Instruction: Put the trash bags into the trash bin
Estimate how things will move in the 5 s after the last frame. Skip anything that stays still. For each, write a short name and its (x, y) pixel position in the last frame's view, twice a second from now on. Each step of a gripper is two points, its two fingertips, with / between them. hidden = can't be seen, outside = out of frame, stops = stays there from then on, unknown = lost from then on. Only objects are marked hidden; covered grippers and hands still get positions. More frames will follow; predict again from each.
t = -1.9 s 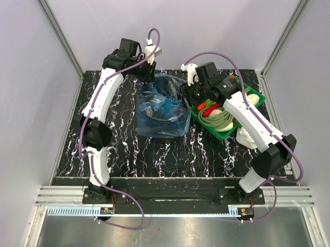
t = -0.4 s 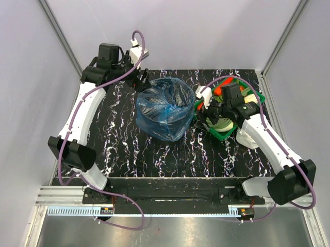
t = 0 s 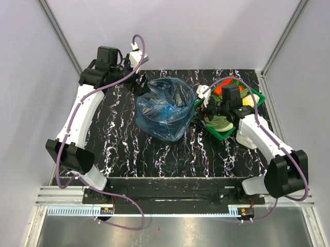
robot's left gripper: (140, 77)/(150, 90) (142, 82)/(151, 96) (143, 86)/(152, 99) (141, 86)/(152, 95) (139, 87)/(151, 97) (139, 87)/(151, 97) (139, 88)/(151, 97) (139, 83)/(151, 93) (124, 80)/(134, 92) (131, 93)/(135, 107) (134, 87)/(137, 101)
robot's right gripper: (191, 120)/(197, 107) (192, 114)/(193, 110) (193, 113)/(193, 113) (194, 117)/(194, 117) (194, 115)/(194, 115) (194, 113)/(194, 113) (198, 129)/(198, 129) (199, 121)/(199, 121) (200, 117)/(200, 117) (199, 113)/(199, 113) (199, 114)/(199, 114)

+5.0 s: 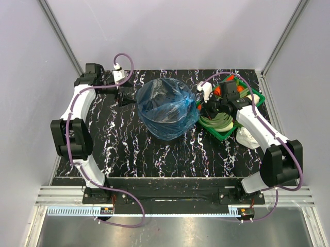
robot's left gripper: (134, 86)/(137, 101) (142, 94)/(143, 97) (141, 103)/(141, 103) (138, 107)/(138, 107) (136, 105)/(136, 105) (133, 103)/(133, 103) (129, 101)/(129, 101) (126, 104)/(126, 104) (127, 106)/(127, 106) (128, 108)/(128, 108) (126, 103)/(131, 114)

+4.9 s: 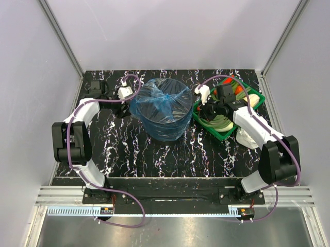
blue plastic trash bag: (162, 108) (162, 108) (163, 109) (164, 110) (167, 109) (169, 108) (170, 107) stops
robot's left gripper: (126, 104)/(131, 114) (113, 84)/(123, 98) (156, 75)/(163, 93) (164, 97)/(169, 111) (163, 107)/(167, 121) (166, 107)/(170, 122) (165, 108)/(169, 124) stops
robot's right gripper: (199, 117)/(199, 117) (201, 114)/(201, 114) (202, 111)/(204, 109) (203, 112)/(205, 110) (204, 112)/(206, 110) (204, 111)/(209, 107) (209, 94)/(218, 90) (197, 92)/(204, 89) (191, 81)/(197, 81) (186, 83)/(188, 83) (187, 80)/(188, 80)

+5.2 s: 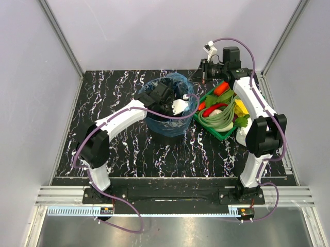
robot's left gripper: (166, 109)/(169, 125) (166, 109)/(169, 125) (166, 108)/(170, 124) (165, 115)/(168, 130) (165, 115)/(168, 131) (165, 115)/(168, 130) (165, 114)/(168, 129) (165, 114)/(168, 129) (165, 114)/(168, 129) (167, 115)/(169, 130) (166, 119)/(167, 134)
robot's right gripper: (188, 81)/(188, 81) (191, 88)/(191, 88) (191, 94)/(191, 94) (192, 94)/(192, 94) (192, 93)/(193, 92) (202, 73)/(207, 70) (187, 81)/(192, 76) (183, 86)/(188, 80) (182, 89)/(187, 84) (182, 90)/(182, 90) (181, 91)/(181, 91)

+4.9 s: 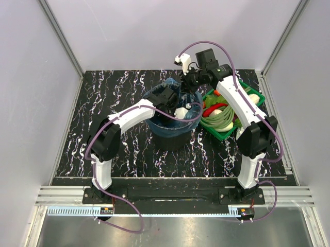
robot's left gripper: (166, 119)/(167, 134) (166, 120)/(168, 135) (167, 121)/(170, 136) (166, 119)/(169, 134) (167, 111)/(170, 128) (164, 103)/(169, 120) (160, 101)/(167, 118) (160, 95)/(168, 113) (158, 91)/(166, 109) (152, 82)/(163, 100) (131, 71)/(147, 86)
robot's right gripper: (181, 91)/(181, 91) (181, 91)/(181, 90) (180, 91)/(180, 91) (180, 91)/(180, 91) (180, 91)/(180, 91) (181, 91)/(181, 91) (181, 91)/(181, 91) (181, 91)/(181, 91) (181, 91)/(182, 91) (182, 91)/(182, 91) (182, 92)/(187, 86)

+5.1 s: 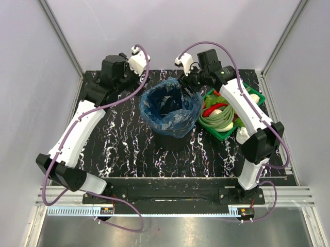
robot's left gripper: (127, 71)/(144, 84) (130, 74)/(147, 85) (127, 73)/(144, 86) (128, 76)/(144, 88) (128, 75)/(144, 88) (128, 75)/(144, 88) (128, 75)/(144, 88) (128, 77)/(144, 89) (131, 83)/(146, 96) (132, 83)/(146, 96) (115, 72)/(134, 83)
robot's right gripper: (182, 92)/(188, 84) (192, 87)/(200, 76) (203, 126)/(208, 113) (195, 129)/(200, 118) (191, 128)/(194, 119) (192, 123)/(192, 123) (198, 125)/(198, 125) (200, 135)/(200, 135) (195, 136)/(197, 132) (191, 135)/(196, 125) (203, 122)/(215, 106)

